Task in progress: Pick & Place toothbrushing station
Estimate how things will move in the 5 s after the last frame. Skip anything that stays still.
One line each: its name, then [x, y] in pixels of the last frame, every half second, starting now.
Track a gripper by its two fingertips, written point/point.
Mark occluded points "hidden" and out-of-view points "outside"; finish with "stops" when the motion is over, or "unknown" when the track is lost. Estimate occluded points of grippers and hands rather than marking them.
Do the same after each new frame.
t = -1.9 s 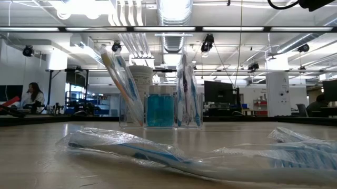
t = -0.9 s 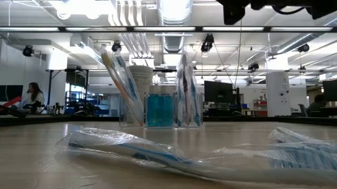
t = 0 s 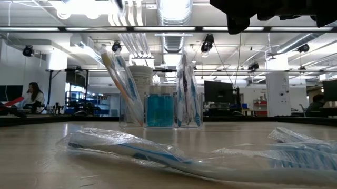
wrapped blue and white toothbrush: [120, 3] [127, 28] [134, 54] [137, 74] [137, 82] [136, 81] [133, 78] [131, 74] [131, 74] [130, 79] [128, 84]
robot's left gripper: outside [126, 23]/[127, 22] [138, 50]/[139, 49] [141, 67]/[142, 67] [139, 79]/[141, 79] [140, 71]/[146, 70] [124, 17]/[130, 15] outside [119, 10]/[119, 10] [132, 45]/[132, 45] [136, 54]/[136, 54]
robot's right gripper: outside outside outside/[213, 1] outside outside/[213, 0] outside/[213, 1] outside/[214, 2] outside/[214, 1] outside outside outside

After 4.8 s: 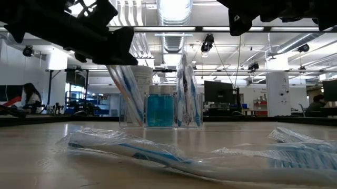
robot's left gripper: [136, 58]/[136, 58] outside outside outside outside [56, 6]/[56, 6] [56, 5]/[56, 5] [57, 6]/[56, 5] [60, 9]/[59, 8] stops
robot's right gripper: outside outside outside outside [285, 1]/[285, 1] [287, 5]/[287, 5] [276, 21]/[276, 21] [269, 32]/[269, 32] [270, 32]/[263, 36] outside/[283, 75] outside/[286, 119]

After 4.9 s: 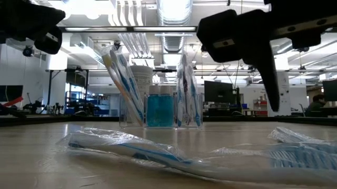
wrapped blue and white toothbrush: [310, 143] [310, 143] [326, 153] [313, 32] hidden hidden [290, 4] [284, 9] [277, 13] [265, 11] [237, 6]
wrapped toothbrush with blue bristles: [199, 159] [199, 159] [164, 152] [158, 152] stops
robot's left gripper: [61, 10]/[60, 9] [61, 10]/[60, 9] [61, 10]/[60, 10] [61, 11]/[60, 10] [63, 10]/[62, 9] [67, 18]/[66, 17] [72, 28]/[71, 28] [72, 29]/[71, 28] [75, 33]/[75, 32] outside outside
robot's right gripper: outside/[283, 107] outside/[297, 152] outside [322, 49]/[319, 49] outside outside outside outside [272, 6]/[271, 6] outside outside

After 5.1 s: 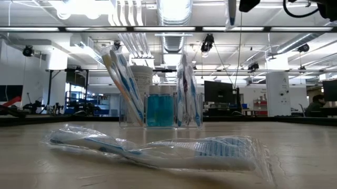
wrapped blue and white toothbrush: [231, 5] [226, 6] [220, 6] [213, 6] [212, 6] [197, 2] [138, 4] [95, 13] [83, 25] [102, 12] [169, 12]
robot's left gripper: outside outside outside outside outside outside outside outside [82, 3]/[80, 1] outside outside

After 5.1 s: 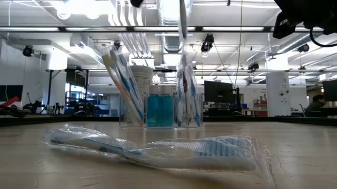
wrapped blue and white toothbrush: [183, 12] [192, 51] [194, 75] [196, 78] [198, 82] stops
robot's left gripper: outside [195, 32]/[196, 32] [198, 61]/[199, 60] [199, 75]/[200, 75] [197, 77]/[203, 75] [196, 61]/[207, 55] outside outside [77, 23]/[77, 23] [72, 39]/[72, 39] [69, 37]/[69, 37]
robot's right gripper: outside outside outside outside outside outside outside [272, 1]/[272, 1] [271, 8]/[271, 8] [258, 26]/[258, 26] [299, 14]/[299, 14]

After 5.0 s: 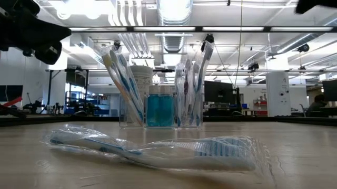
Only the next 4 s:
wrapped black and white toothbrush: hidden hidden hidden hidden hidden hidden [312, 122] [294, 124] [284, 136]
robot's left gripper: [69, 37]/[69, 37] [64, 34]/[64, 34] [63, 35]/[63, 34] [63, 34]/[63, 34] [63, 34]/[63, 34] [63, 35]/[63, 34] [59, 25]/[58, 24] outside outside
robot's right gripper: [299, 14]/[299, 14] outside outside outside outside outside [323, 133]/[320, 132] [302, 132]/[292, 128] [275, 103]/[258, 99]

